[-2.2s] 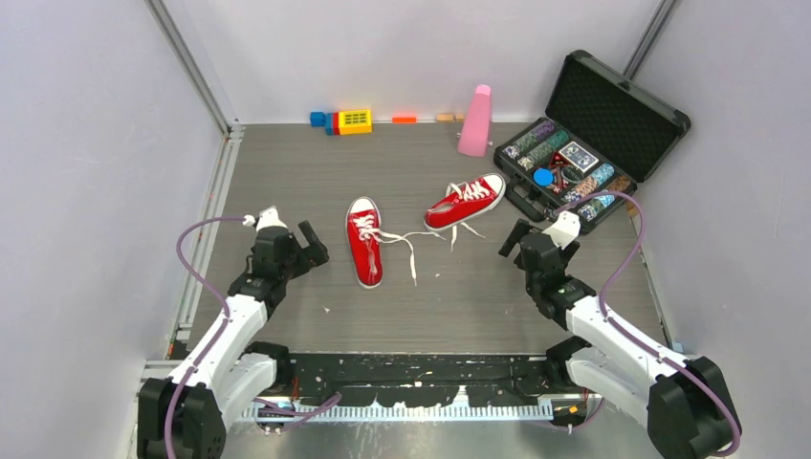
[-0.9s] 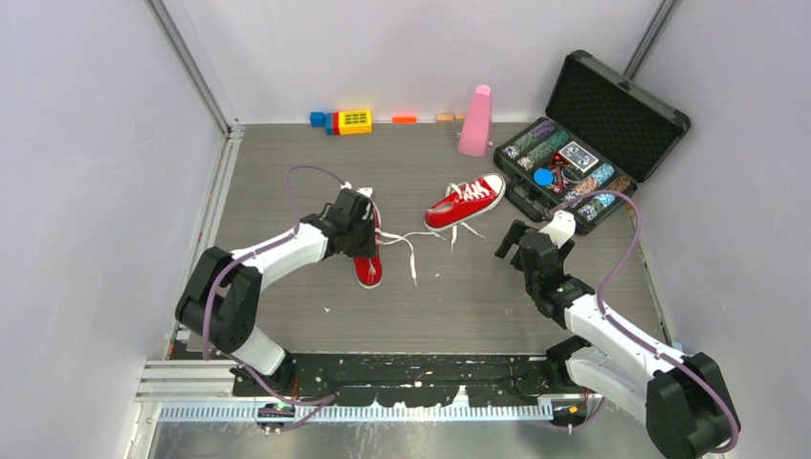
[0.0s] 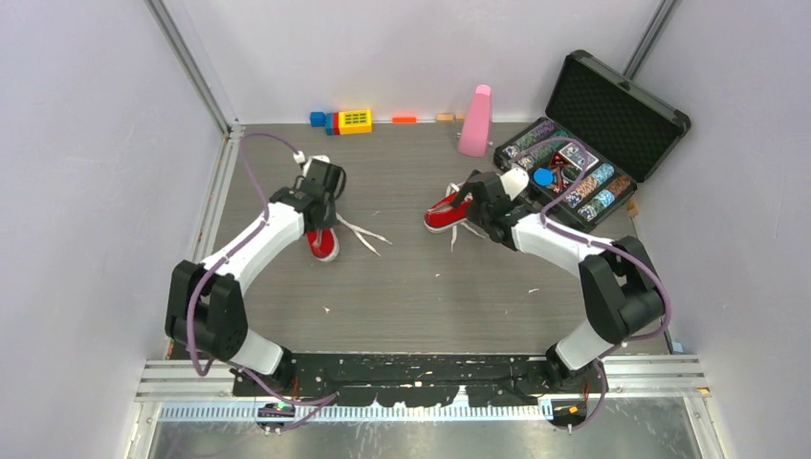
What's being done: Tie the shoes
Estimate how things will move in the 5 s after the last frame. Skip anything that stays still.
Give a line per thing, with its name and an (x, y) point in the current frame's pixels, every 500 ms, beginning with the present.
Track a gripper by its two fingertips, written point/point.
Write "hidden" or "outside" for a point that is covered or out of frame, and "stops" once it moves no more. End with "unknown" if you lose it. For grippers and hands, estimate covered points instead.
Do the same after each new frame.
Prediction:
red sneaker with white laces: (319, 218) (284, 210) stops
red sneaker with white laces: (465, 203) (461, 203) (454, 214) (446, 232) (461, 207) (462, 207) (459, 211) (458, 215) (448, 255) (430, 268) (428, 269)
robot's left gripper: (321, 222)/(322, 221) (296, 217)/(305, 214) (324, 215)/(345, 213) (361, 249)/(378, 251) (399, 242)/(417, 252) (418, 231)/(440, 250) (431, 224)/(448, 244) (435, 226)/(436, 226) (400, 249)/(400, 249) (391, 250)/(391, 250) (394, 245)/(394, 245)
robot's right gripper: (458, 200)/(486, 218) (453, 208)/(468, 221) (454, 220)/(454, 220) (460, 249)/(460, 249) (477, 217)/(477, 217) (479, 217)/(479, 217) (476, 217)/(476, 217) (475, 219)/(475, 219) (459, 263)/(459, 263) (436, 263)/(454, 262) (427, 243)/(445, 237)

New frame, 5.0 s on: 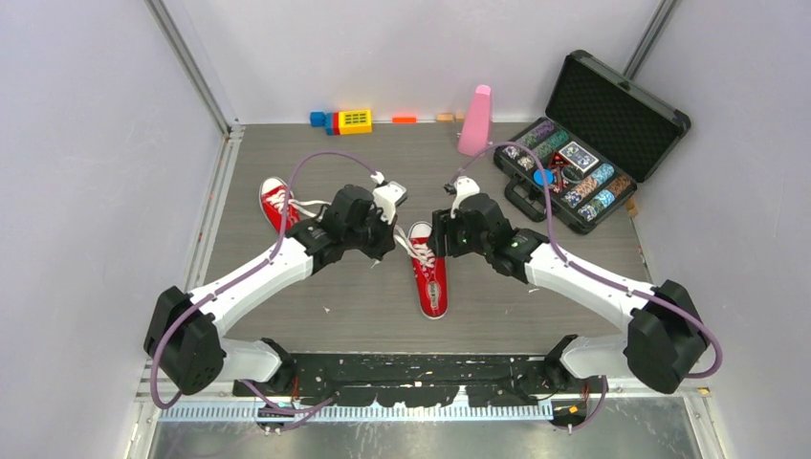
robot's left gripper: (394, 245)/(394, 245) (395, 242)/(396, 242) (394, 238)/(395, 239) (390, 237)/(391, 237) (376, 244)/(379, 245) (369, 248)/(372, 249) (344, 288)/(376, 283) (346, 294)/(374, 276) (351, 288)/(371, 274) (351, 277)/(369, 266) (342, 269)/(359, 258)
robot's right gripper: (428, 243)/(447, 237) (406, 246)/(421, 238) (405, 225)/(405, 225) (456, 226)/(456, 226) (489, 247)/(490, 247) (493, 252)/(506, 256) (473, 272)/(497, 276) (468, 290)/(483, 293) (434, 290)/(447, 291) (440, 291)/(454, 292) (454, 271)/(464, 272)

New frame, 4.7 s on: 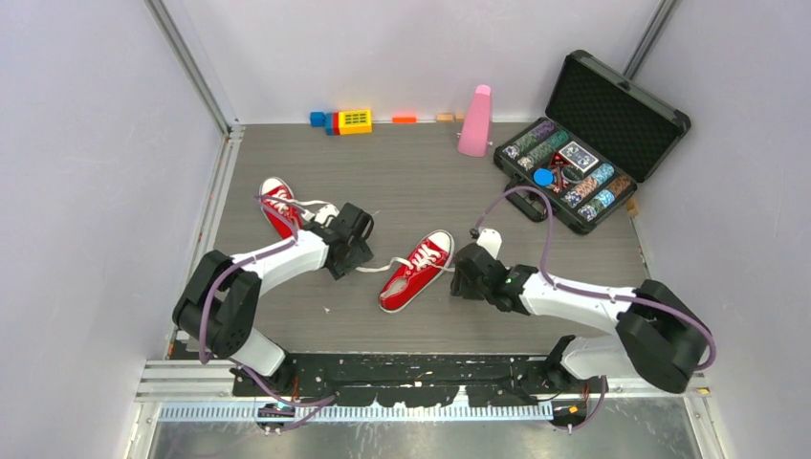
robot's left gripper: (347, 270)/(364, 259) (339, 269)/(356, 258) (342, 272)/(354, 263) (351, 257)/(351, 257) (366, 240)/(366, 240) (381, 235)/(381, 235) (377, 234)/(378, 234) (377, 233)/(377, 233) (377, 233)/(378, 233) (378, 236)/(378, 236) (398, 232)/(398, 232)
robot's right gripper: (454, 284)/(467, 285) (447, 263)/(456, 265) (437, 256)/(445, 257) (441, 253)/(452, 254) (453, 250)/(463, 252) (435, 248)/(444, 249) (440, 240)/(458, 242) (455, 243)/(478, 245) (458, 245)/(472, 246) (463, 245)/(463, 245) (472, 245)/(472, 245)

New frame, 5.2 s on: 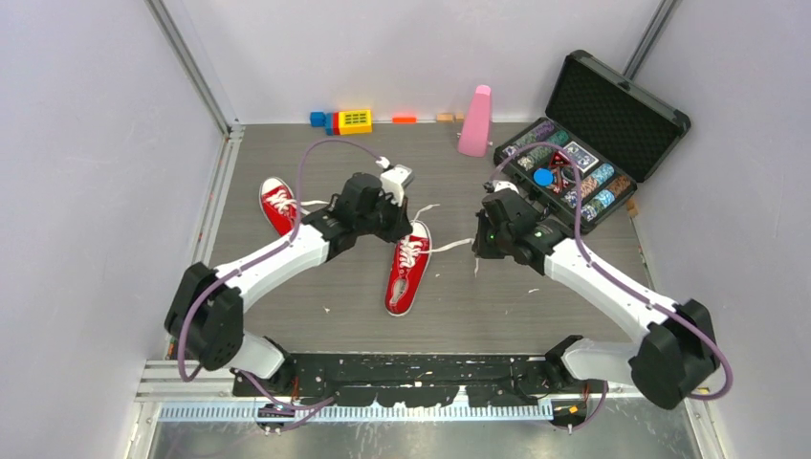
robot's left gripper: (412, 229)/(412, 230) (443, 228)/(452, 236) (415, 234)/(427, 244) (415, 250)/(423, 256) (413, 254)/(414, 255) (411, 251)/(412, 251) (407, 259)/(407, 259) (405, 256)/(405, 257) (402, 257)/(402, 257) (403, 254)/(403, 254) (405, 248)/(405, 248)
robot's right gripper: (476, 248)/(476, 248) (474, 252)/(474, 252) (471, 254)/(471, 254) (464, 238)/(464, 238) (462, 238)/(462, 238) (458, 231)/(458, 231) (431, 220)/(431, 220) (418, 212)/(418, 212) (413, 217)/(413, 217) (408, 234)/(408, 234) (409, 246)/(409, 246)

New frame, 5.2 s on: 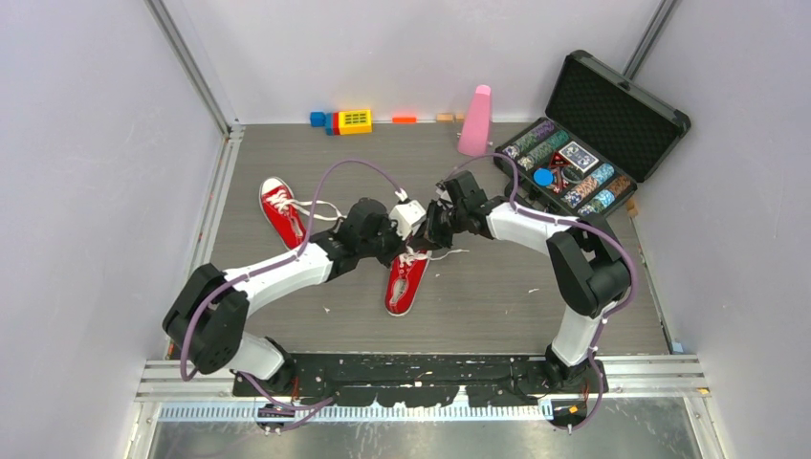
robot's left gripper: (406, 248)/(406, 248) (404, 248)/(404, 248) (404, 248)/(404, 248) (402, 246)/(403, 248) (395, 243)/(401, 248) (394, 256)/(397, 257) (400, 267)/(404, 268) (404, 264)/(410, 266) (404, 260)/(411, 262) (402, 257)/(409, 260) (389, 256)/(396, 258)

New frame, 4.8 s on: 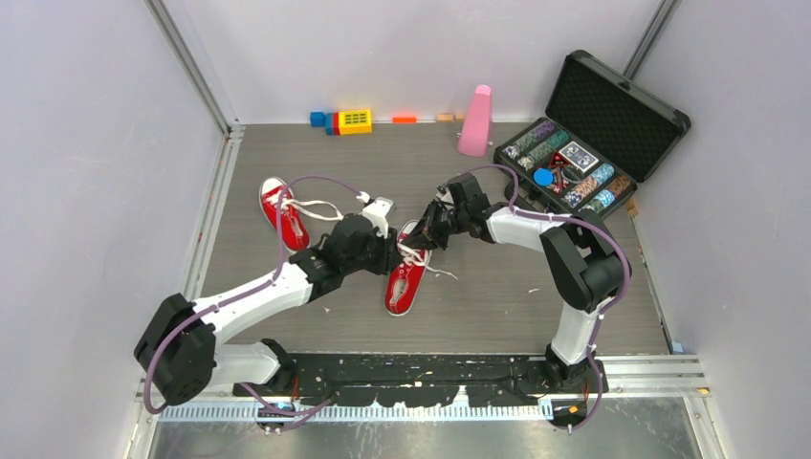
robot's left gripper: (394, 255)/(402, 258) (387, 255)/(393, 257) (393, 260)/(401, 261) (395, 259)/(404, 259) (398, 260)/(399, 260) (400, 266)/(400, 266) (392, 270)/(392, 270) (385, 271)/(385, 271) (381, 270)/(382, 270) (367, 268)/(367, 268) (319, 254)/(319, 253)
robot's right gripper: (401, 246)/(402, 246) (406, 243)/(413, 248) (414, 239)/(425, 246) (425, 233)/(440, 239) (439, 246)/(455, 250) (447, 255)/(465, 259) (442, 267)/(463, 265) (443, 274)/(467, 269) (452, 275)/(452, 275) (485, 263)/(485, 263) (496, 272)/(496, 272)

